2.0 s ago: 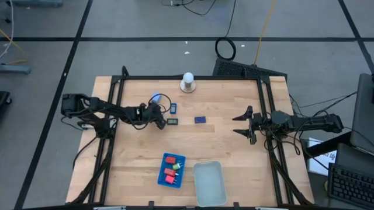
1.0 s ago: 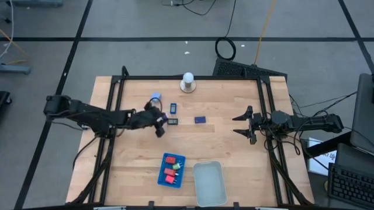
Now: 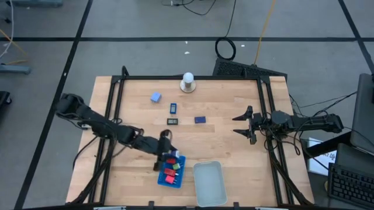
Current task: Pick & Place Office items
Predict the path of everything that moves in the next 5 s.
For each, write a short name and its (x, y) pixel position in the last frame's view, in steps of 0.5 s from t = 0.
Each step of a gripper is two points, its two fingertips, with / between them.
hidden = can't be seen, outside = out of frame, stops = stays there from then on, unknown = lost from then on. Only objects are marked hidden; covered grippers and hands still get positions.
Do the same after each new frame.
small purple plug adapter: (175, 153) (178, 160) stops
robot's left gripper: (178, 152)/(177, 158) (180, 159)/(180, 165) (179, 159)/(179, 165) (178, 158)/(179, 165) (179, 155)/(179, 165) (180, 146)/(180, 157) (173, 121)/(175, 131) (159, 95)/(165, 102) (156, 87)/(163, 92) (154, 87)/(163, 92) (149, 82)/(158, 86)

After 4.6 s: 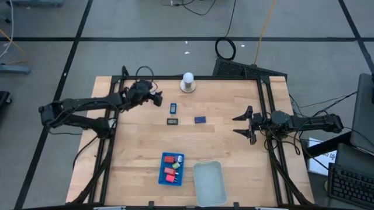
light blue charger block: (155, 97) (155, 97) (155, 97) (156, 98) (156, 99) (155, 99) (155, 99) (156, 98) (161, 98) (167, 116) (170, 147)
robot's left gripper: (153, 86)/(162, 92) (150, 84)/(158, 89) (152, 93)/(160, 98) (152, 95)/(160, 100) (152, 96)/(161, 100) (153, 98)/(161, 103) (152, 98)/(161, 102) (154, 98)/(159, 101) (158, 96)/(164, 99) (171, 110)/(174, 116) (177, 143)/(176, 151)

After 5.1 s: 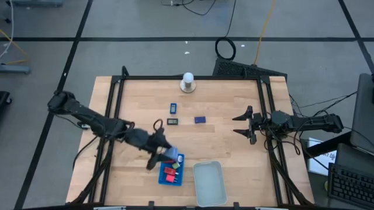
light blue charger block: (171, 153) (166, 165) (169, 174) (173, 174) stops
robot's left gripper: (175, 150)/(174, 159) (170, 161)/(168, 172) (174, 171)/(171, 181) (176, 171)/(173, 181) (174, 168)/(173, 177) (177, 168)/(174, 180) (176, 157)/(172, 170) (147, 126)/(139, 142) (149, 127)/(144, 141) (148, 118)/(145, 131) (150, 115)/(148, 129)

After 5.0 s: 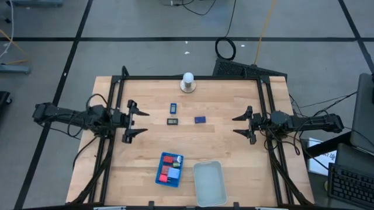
small black device with screen: (172, 121) (172, 121) (172, 121) (172, 121) (172, 121) (172, 121) (173, 120) (174, 119) (176, 118) (180, 116) (182, 114)
robot's left gripper: (150, 115)/(148, 129) (159, 120)/(157, 133) (168, 114)/(172, 122) (168, 117)/(171, 126) (171, 118)/(173, 128) (171, 121)/(172, 127) (171, 118)/(172, 123) (175, 115)/(175, 121) (176, 114)/(176, 120) (179, 112)/(180, 118) (181, 109)/(182, 114)
robot's right gripper: (233, 130)/(232, 120) (233, 130)/(232, 120) (233, 130)/(232, 120) (233, 130)/(232, 120) (233, 130)/(232, 120) (233, 130)/(232, 120) (233, 130)/(232, 120) (233, 124)/(233, 116) (231, 118)/(232, 111) (220, 120)/(221, 112) (203, 123)/(204, 114)

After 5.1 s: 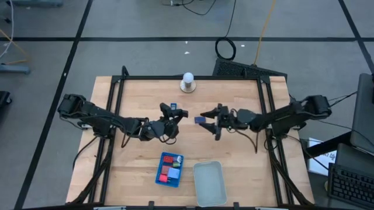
small black device with screen: (183, 114) (183, 114) (183, 115) (182, 115) (181, 116) (184, 122) (198, 145) (207, 174) (210, 177) (211, 176) (205, 177)
robot's left gripper: (182, 109)/(183, 115) (182, 110)/(183, 116) (182, 111)/(183, 117) (182, 112)/(183, 116) (182, 113)/(183, 119) (171, 115)/(175, 121) (154, 113)/(155, 121) (148, 112)/(149, 117) (149, 112)/(150, 118) stops
robot's right gripper: (199, 122)/(201, 114) (188, 119)/(189, 111) (181, 119)/(182, 111) (182, 117)/(182, 113) (182, 116)/(182, 114) (184, 119)/(184, 117) (200, 142)/(199, 140) (211, 173)/(209, 171) (212, 176)/(210, 174) (212, 177)/(210, 173) (212, 178)/(207, 171)

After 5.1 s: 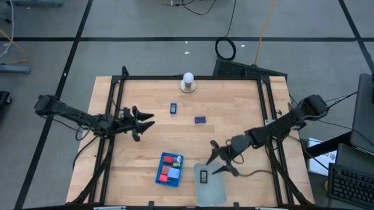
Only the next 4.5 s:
small blue device with screen: (173, 109) (173, 109) hidden (173, 109) (173, 109) (173, 109) (173, 109) hidden (184, 117) (191, 123)
robot's left gripper: (154, 115)/(155, 122) (170, 114)/(176, 123) (173, 107)/(181, 112) (169, 105)/(178, 109) (167, 108)/(176, 111) (168, 110)/(176, 112) (170, 110)/(175, 113) (172, 106)/(174, 110) (183, 114)/(182, 118) (191, 121)/(190, 124)
robot's right gripper: (211, 175)/(206, 166) (215, 152)/(211, 141) (221, 137)/(219, 126) (221, 138)/(219, 127) (221, 138)/(219, 127) (221, 138)/(219, 127) (221, 138)/(219, 127) (221, 138)/(219, 127) (219, 134)/(218, 124) (207, 132)/(207, 123)

